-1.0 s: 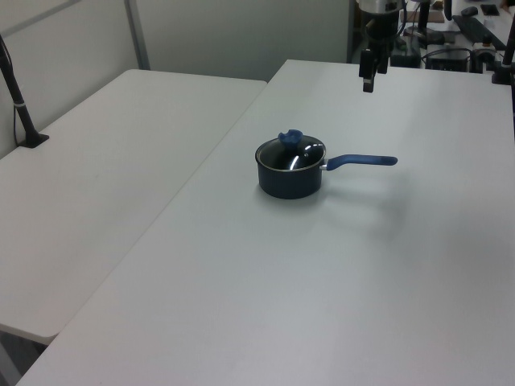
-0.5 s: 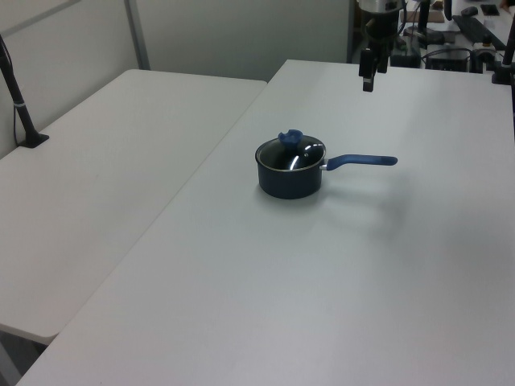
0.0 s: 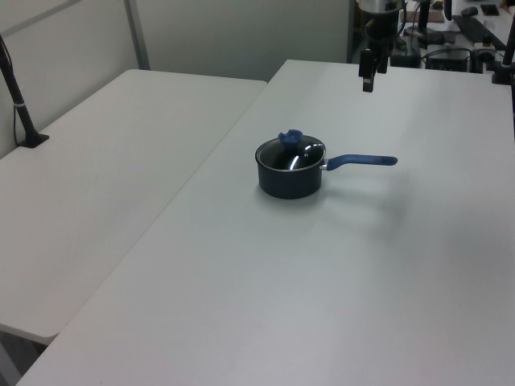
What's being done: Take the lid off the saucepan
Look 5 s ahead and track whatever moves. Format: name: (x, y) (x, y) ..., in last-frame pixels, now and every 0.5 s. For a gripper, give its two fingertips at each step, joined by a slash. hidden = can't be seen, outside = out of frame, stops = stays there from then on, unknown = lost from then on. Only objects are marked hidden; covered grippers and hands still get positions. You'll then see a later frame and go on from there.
black robot gripper: (368, 91)/(382, 72) (367, 93)/(381, 75) (355, 103)/(367, 83) (327, 114)/(339, 95) (298, 125)/(308, 106) (296, 135)/(292, 113) (294, 143)/(286, 123) (293, 149)/(283, 130) (292, 150)/(284, 134) (297, 151)/(288, 134) (298, 152)/(290, 139)

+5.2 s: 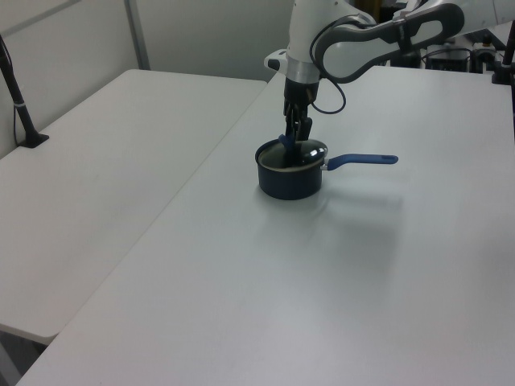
glass lid with blue knob: (292, 154) (290, 149) (302, 128) (325, 113) (359, 121) (369, 141) (371, 147) stops
black robot gripper: (297, 153)/(291, 142) (295, 148)/(290, 138) (306, 126)/(304, 117) (329, 109)/(328, 102) (361, 117)/(361, 110) (372, 138)/(370, 130) (377, 147)/(375, 135) (376, 129)/(374, 112) (372, 93)/(373, 75) (361, 82)/(371, 64) (358, 80)/(371, 61)

